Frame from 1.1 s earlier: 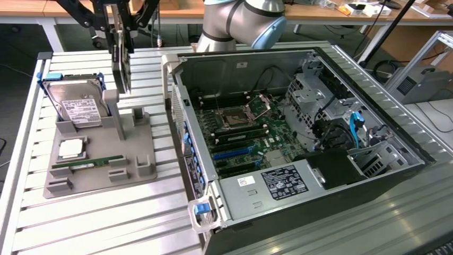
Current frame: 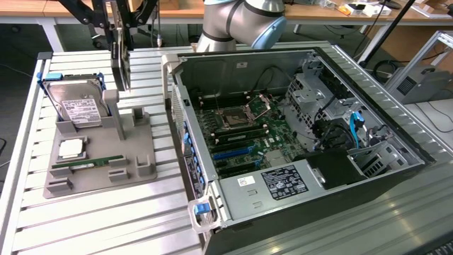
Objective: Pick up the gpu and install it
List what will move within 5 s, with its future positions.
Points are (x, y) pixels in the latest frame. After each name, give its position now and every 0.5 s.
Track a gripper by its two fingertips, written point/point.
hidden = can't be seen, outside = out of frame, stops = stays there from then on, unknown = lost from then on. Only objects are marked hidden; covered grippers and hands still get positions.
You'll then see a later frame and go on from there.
graphics card: (120, 57) (120, 55) (120, 54) (119, 52) (119, 50) (118, 49) (118, 47) (118, 45) (118, 44) stops
gripper: (128, 47)/(114, 47) (128, 45)/(114, 46) (128, 44)/(114, 44) (128, 42)/(113, 42) (127, 40)/(113, 41) (127, 39)/(112, 39) (127, 37)/(112, 38) (126, 36)/(112, 36) (126, 34)/(111, 34) stops

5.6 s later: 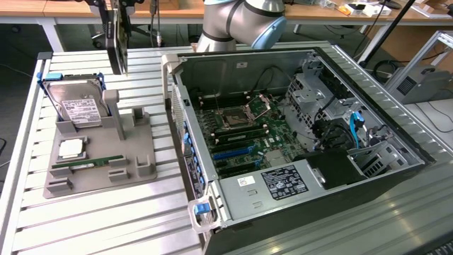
graphics card: (117, 39) (116, 38) (116, 36) (116, 35) (115, 33) (115, 32) (114, 30) (114, 29) (114, 27) stops
gripper: (125, 29)/(110, 29) (125, 27)/(110, 27) (125, 26)/(109, 26) (124, 24)/(109, 24) (124, 22)/(109, 22) (124, 21)/(108, 21) (123, 19)/(108, 19) (123, 17)/(108, 17) (123, 16)/(107, 16) (123, 14)/(107, 14) (122, 12)/(106, 12)

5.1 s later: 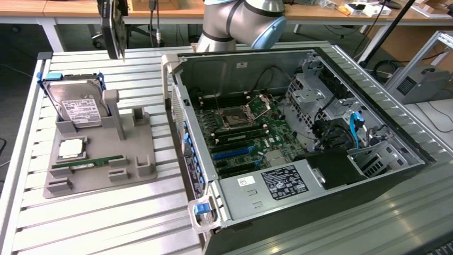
graphics card: (113, 23) (112, 22) (111, 20) (111, 19) (112, 19) (114, 21) (117, 22) (120, 22) (122, 23) (123, 24) (125, 25)
gripper: (122, 12)/(106, 12) (122, 10)/(106, 10) (122, 8)/(105, 8) (121, 7)/(105, 6) (121, 7)/(105, 7) (124, 8)/(107, 8) (126, 10)/(110, 9) (128, 11)/(112, 11) (130, 12)/(114, 12) (132, 13)/(116, 13) (134, 14)/(118, 14)

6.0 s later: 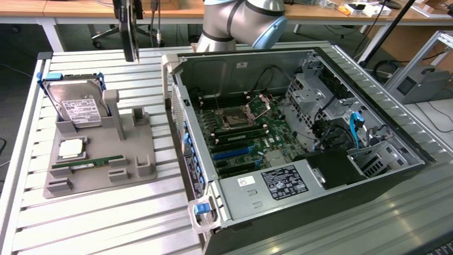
graphics card: (129, 26) (133, 28) (137, 29) (141, 31) (144, 32) (148, 33) (151, 34) (154, 35) (158, 36) (163, 38) (167, 39)
gripper: (137, 15)/(121, 15) (139, 16)/(124, 16) (142, 18)/(127, 18) (147, 20)/(132, 20) (150, 21)/(135, 21) (154, 22)/(139, 22) (157, 24)/(142, 24) (160, 25)/(145, 25) (164, 26)/(150, 26) (167, 27)/(153, 27) (171, 28)/(157, 28)

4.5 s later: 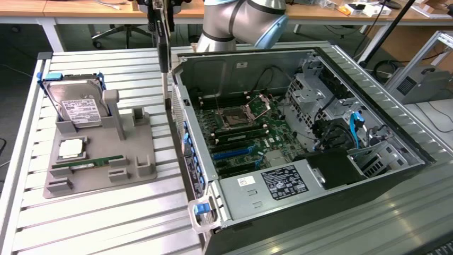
graphics card: (163, 38) (167, 39) (172, 40) (178, 41) (184, 43) (190, 44) (194, 45) (196, 46) (198, 47) (201, 48) (203, 49)
gripper: (167, 27)/(153, 27) (171, 28)/(157, 28) (176, 29)/(162, 29) (181, 30)/(167, 30) (187, 32)/(173, 32) (192, 33)/(178, 33) (196, 35)/(183, 35) (199, 36)/(186, 36) (201, 37)/(188, 37) (203, 38)/(190, 38) (205, 39)/(192, 39)

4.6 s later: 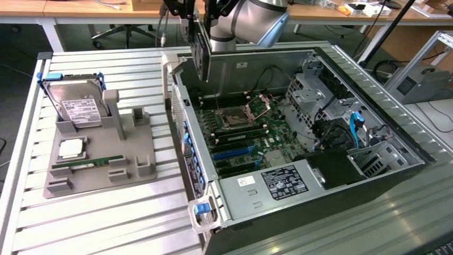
graphics card: (201, 48) (203, 49) (208, 51) (215, 54) (222, 58) (230, 61) (237, 64) (239, 67) (240, 69) stops
gripper: (203, 38)/(191, 38) (205, 39)/(193, 39) (208, 40)/(196, 40) (211, 42)/(199, 43) (217, 45)/(205, 45) (232, 52)/(221, 52) (238, 57)/(227, 57) (240, 58)/(229, 59) (241, 60)/(230, 60) (242, 62)/(231, 62) (243, 63)/(232, 63)

